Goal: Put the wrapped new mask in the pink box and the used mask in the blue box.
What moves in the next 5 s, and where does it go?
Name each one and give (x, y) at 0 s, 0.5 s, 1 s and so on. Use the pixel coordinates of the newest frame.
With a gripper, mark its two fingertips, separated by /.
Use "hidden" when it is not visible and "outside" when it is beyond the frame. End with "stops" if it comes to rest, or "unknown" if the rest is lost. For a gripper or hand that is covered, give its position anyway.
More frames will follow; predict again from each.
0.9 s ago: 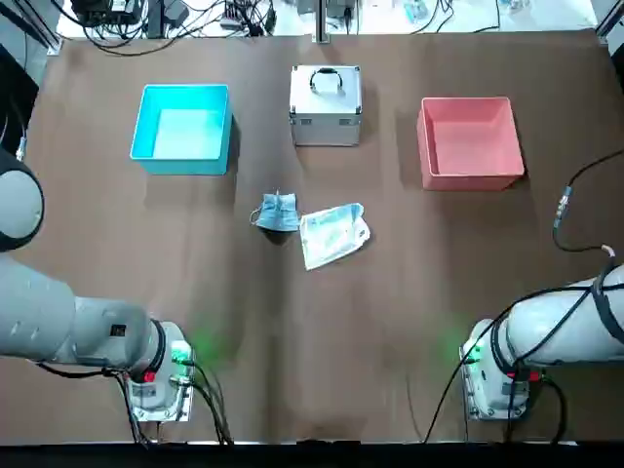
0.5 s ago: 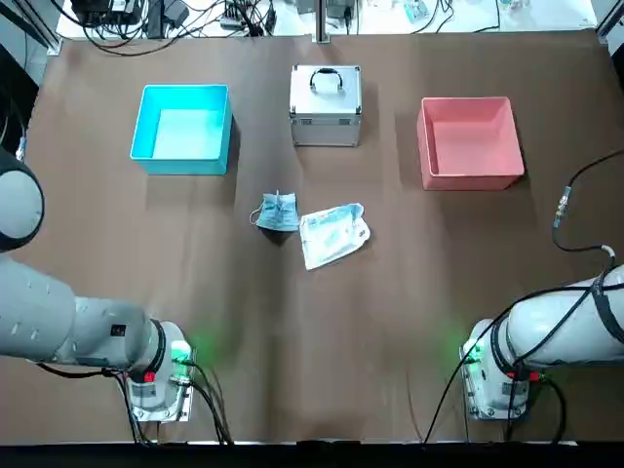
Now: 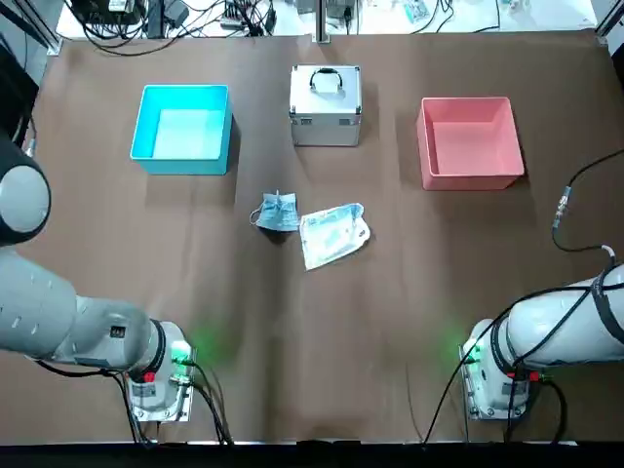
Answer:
crumpled blue face mask: (277, 213) (277, 213) (277, 213) (277, 213) (277, 213) (277, 213) (276, 213) (269, 180) (261, 142) (228, 103) (188, 87)
mask in white plastic wrapper: (332, 235) (332, 235) (332, 235) (332, 235) (332, 235) (332, 235) (333, 237) (332, 236) (331, 234) (347, 205) (400, 147)
left gripper: outside (181, 81)/(212, 84) (218, 125)/(247, 127) (249, 176)/(276, 177) (257, 199)/(283, 200) (267, 203)/(283, 203) (271, 205)/(278, 205) (265, 170)/(269, 170) (257, 130)/(261, 130) (222, 90)/(226, 90) (184, 73)/(187, 73)
right gripper: outside (497, 8)/(531, 6) (415, 58)/(444, 61) (372, 134)/(397, 137) (350, 191)/(374, 189) (340, 223)/(362, 220) (342, 234)/(359, 231) (345, 233)/(356, 230) (348, 230)/(354, 229) (367, 192)/(371, 192) (422, 133)/(426, 133)

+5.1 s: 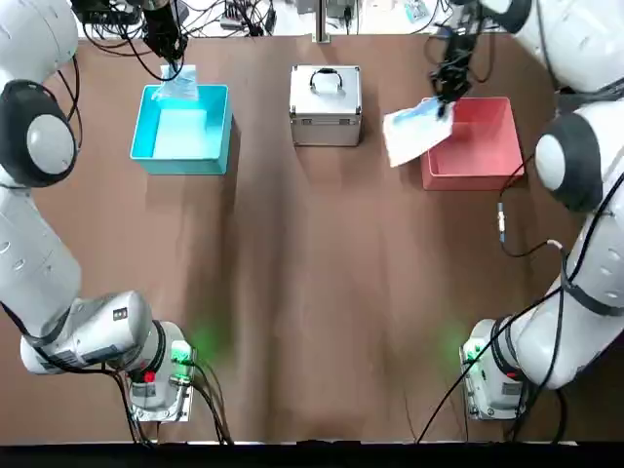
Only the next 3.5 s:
crumpled blue face mask: (177, 84) (185, 103) (192, 123) (196, 131) stops
mask in white plastic wrapper: (416, 131) (437, 142) (458, 153) stops
left gripper: (174, 70)/(177, 70) (181, 91)/(185, 91) (188, 112)/(192, 112) (182, 106)/(194, 108) (157, 51)/(183, 51) outside outside outside
right gripper: (439, 117)/(443, 117) (457, 131)/(461, 131) (476, 144)/(480, 145) (479, 116)/(497, 122) (510, 30)/(538, 37) outside outside (536, 7)/(572, 5)

